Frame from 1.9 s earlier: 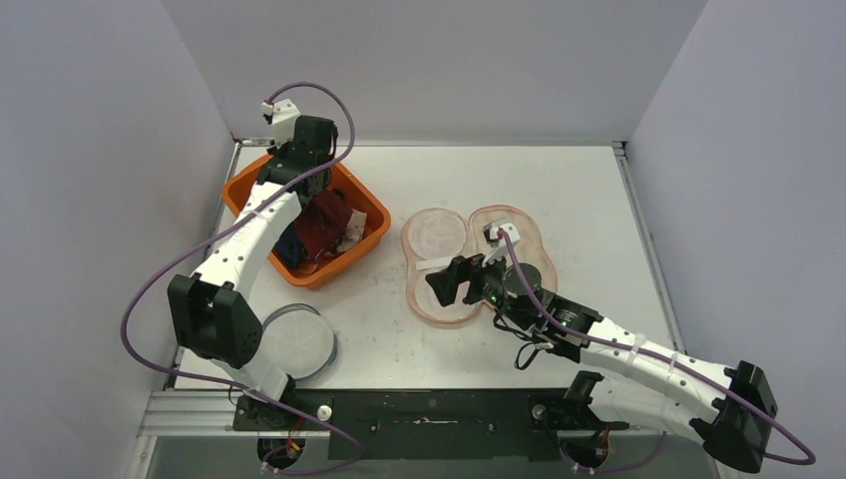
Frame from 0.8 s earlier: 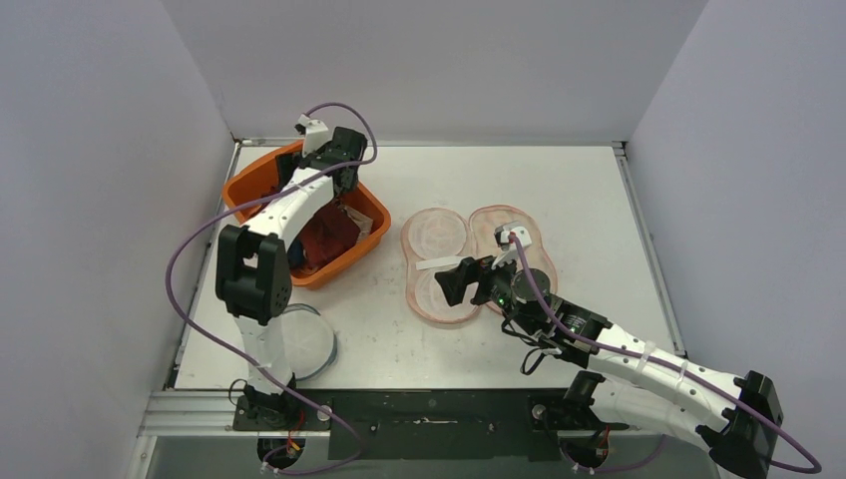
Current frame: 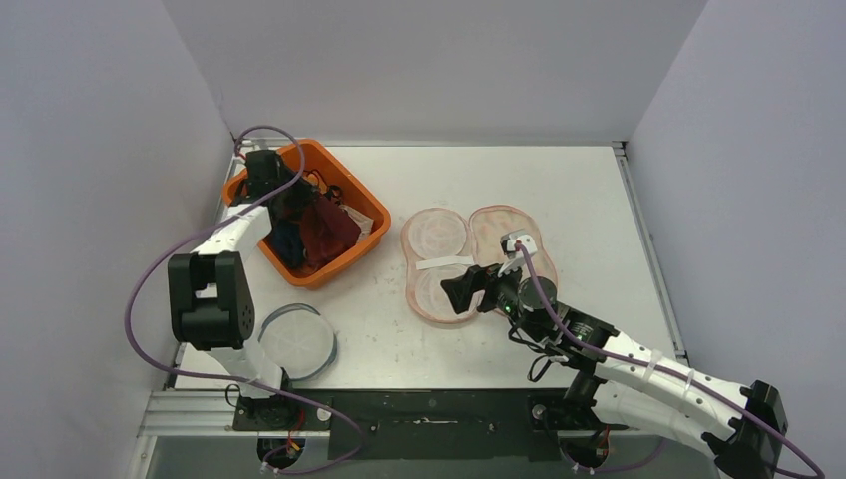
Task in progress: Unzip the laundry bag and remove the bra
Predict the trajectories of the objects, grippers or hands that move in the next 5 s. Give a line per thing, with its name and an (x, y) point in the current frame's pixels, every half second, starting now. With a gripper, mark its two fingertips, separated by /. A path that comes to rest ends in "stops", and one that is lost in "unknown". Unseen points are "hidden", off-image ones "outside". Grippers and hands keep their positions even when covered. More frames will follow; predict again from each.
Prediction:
robot's left gripper: (317, 189)/(317, 188) (313, 211)/(314, 210) (297, 190)/(307, 177) (370, 237)/(402, 235) (395, 288)/(426, 290) (397, 298)/(427, 297) (342, 244)/(371, 231) (279, 229)/(301, 201) (263, 224)/(275, 204) (269, 212)/(270, 210) (280, 198)/(281, 197)
robot's right gripper: (443, 281)/(477, 269) (445, 283)/(480, 271) (462, 275)/(499, 266) (490, 263)/(531, 264) (528, 273)/(563, 288) (535, 279)/(567, 302) (526, 273)/(556, 291) (515, 279)/(546, 293) stops

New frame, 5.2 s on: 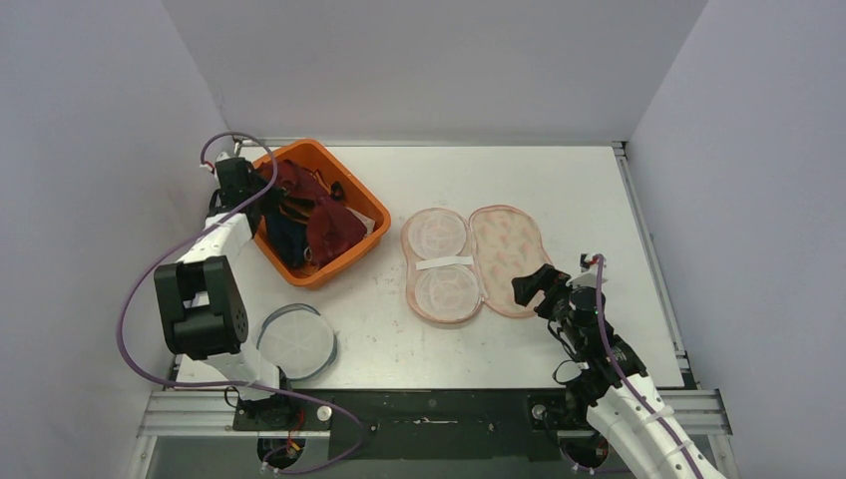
pink patterned laundry bag: (477, 263) (477, 263) (477, 263) (477, 264) (475, 266) (469, 272) (468, 274) (468, 273) (479, 265) (471, 267) (461, 271)
robot's left gripper: (284, 193)/(286, 191) (267, 206)/(284, 183) (382, 253)/(408, 249) (398, 302)/(426, 302) (399, 307)/(420, 305) (391, 313)/(410, 311) (391, 315)/(410, 313) (393, 316)/(412, 314) (411, 311)/(430, 311) (423, 303)/(442, 303) (395, 311)/(415, 309)
robot's right gripper: (514, 280)/(545, 291) (514, 280)/(545, 291) (510, 283)/(543, 293) (524, 280)/(555, 298) (536, 283)/(565, 307) (541, 285)/(564, 305) (540, 283)/(556, 295) (542, 289)/(545, 291) (541, 245)/(543, 247) (516, 258)/(519, 259) (463, 267)/(465, 267)

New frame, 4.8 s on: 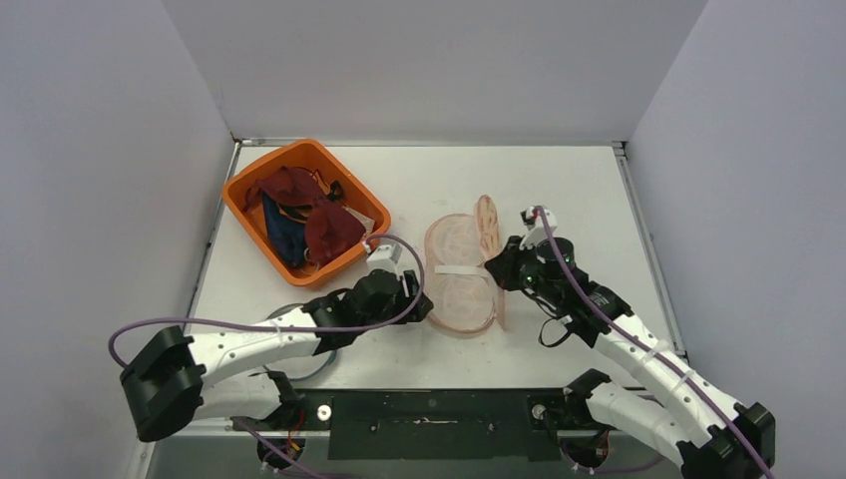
robot's left gripper: (411, 304)/(430, 303) (389, 311)/(408, 308) (386, 316)/(406, 312) (384, 321)/(403, 318) (383, 323)/(403, 319) (401, 297)/(421, 295) (443, 283)/(451, 283) (425, 298)/(433, 297) (419, 301)/(427, 301) (419, 297)/(432, 296) (393, 303)/(406, 300)
robot's right gripper: (487, 263)/(489, 263) (445, 268)/(447, 267) (429, 277)/(431, 276) (422, 284)/(424, 284) (410, 288)/(428, 284) (452, 258)/(483, 252) (482, 290)/(516, 290) (482, 301)/(515, 302) (481, 301)/(510, 307) (473, 306)/(495, 323) (463, 312)/(478, 333)

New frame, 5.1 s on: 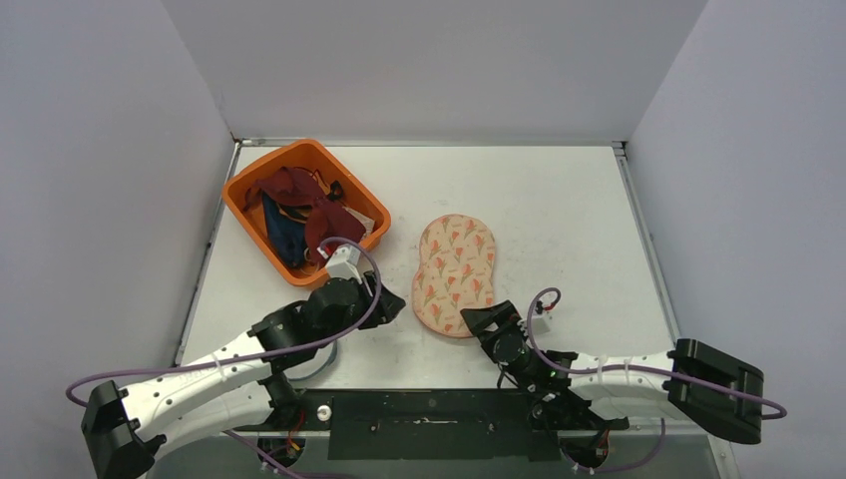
pink patterned laundry bag: (455, 275) (452, 267) (460, 262) (463, 259) (465, 258) (471, 252) (477, 245) (478, 244) (478, 243) (476, 242) (465, 215)
robot's left gripper: (388, 303)/(402, 301) (375, 306)/(391, 304) (369, 299)/(387, 297) (374, 305)/(392, 303) (378, 307)/(396, 304) (382, 310)/(400, 306) (384, 310)/(401, 307) (389, 311)/(406, 309) (382, 311)/(399, 308) stops
robot's right gripper: (464, 310)/(478, 329) (478, 300)/(484, 307) (501, 270)/(527, 286) (494, 297)/(511, 319) (480, 297)/(488, 309) (517, 275)/(523, 281) (526, 251)/(552, 273) (490, 273)/(508, 298) (499, 263)/(511, 287) (508, 264)/(511, 269) (506, 224)/(508, 226)

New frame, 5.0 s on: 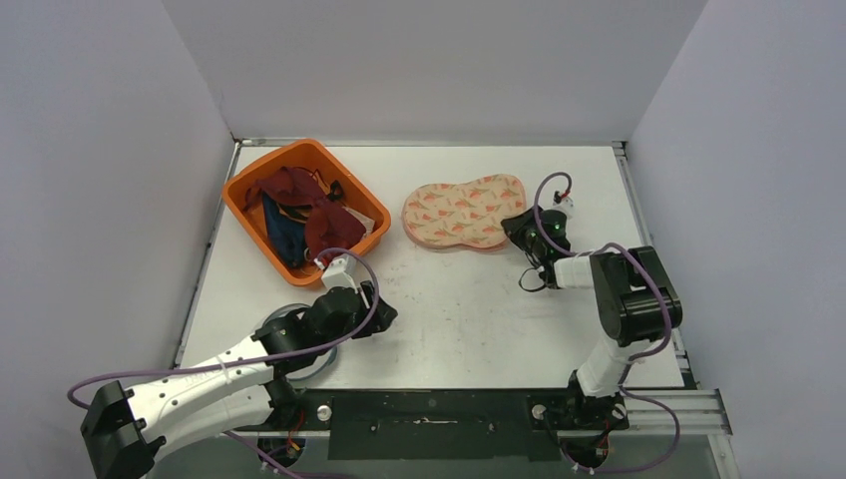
pink patterned laundry bag: (464, 213) (459, 193) stops
round white mesh bag: (297, 341) (297, 341) (297, 341) (297, 341) (297, 341) (297, 341) (297, 341) (298, 342) (311, 338) (396, 295) (475, 270)
robot's left gripper: (376, 315)/(394, 311) (370, 310)/(388, 306) (370, 310)/(388, 306) (366, 308)/(384, 303) (342, 308)/(370, 300) (308, 308)/(337, 296) (287, 307)/(314, 293) (286, 308)/(313, 293) (285, 308)/(313, 293) (289, 307)/(317, 291) (309, 306)/(338, 293)
robot's right gripper: (505, 221)/(507, 223) (497, 203)/(499, 205) (498, 195)/(511, 204) (504, 200)/(530, 216) (516, 186)/(546, 203) (370, 304)/(400, 292) (323, 338)/(350, 331) (309, 343)/(331, 338) (325, 345)/(329, 345) (397, 325)/(400, 324) (514, 275)/(517, 276)

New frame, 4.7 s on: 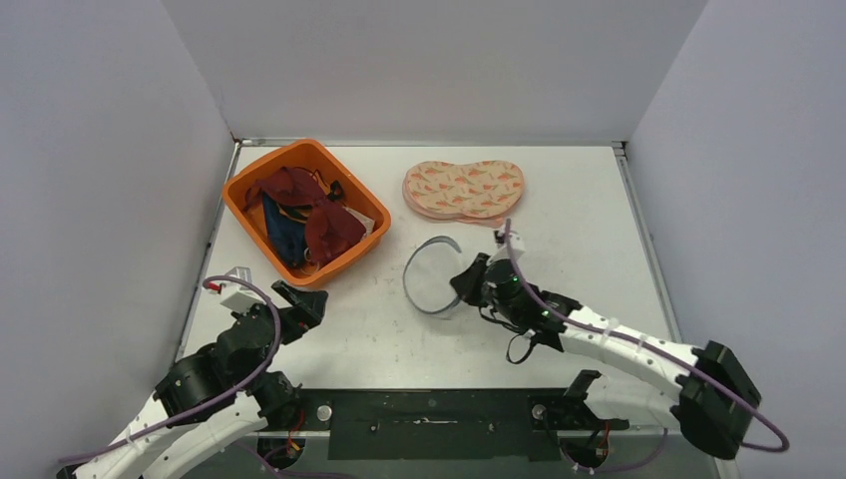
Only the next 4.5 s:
round white mesh bag: (436, 275) (508, 265) (528, 252) (539, 240) stops
robot's left gripper: (297, 306)/(325, 292) (319, 308)/(347, 296) (327, 308)/(355, 296) (337, 312)/(366, 301) (343, 312)/(371, 301) (348, 314)/(376, 303) (347, 314)/(376, 304) (339, 309)/(370, 300) (316, 288)/(355, 281) (299, 272)/(342, 266)
robot's right gripper: (454, 280)/(457, 281) (527, 280)/(530, 282) (547, 257)/(549, 260) (552, 258)/(554, 261) (555, 229)/(577, 252) (522, 228)/(528, 234) (519, 230)/(525, 238) (488, 189)/(519, 192) (494, 262)/(527, 265) (531, 244)/(561, 261)

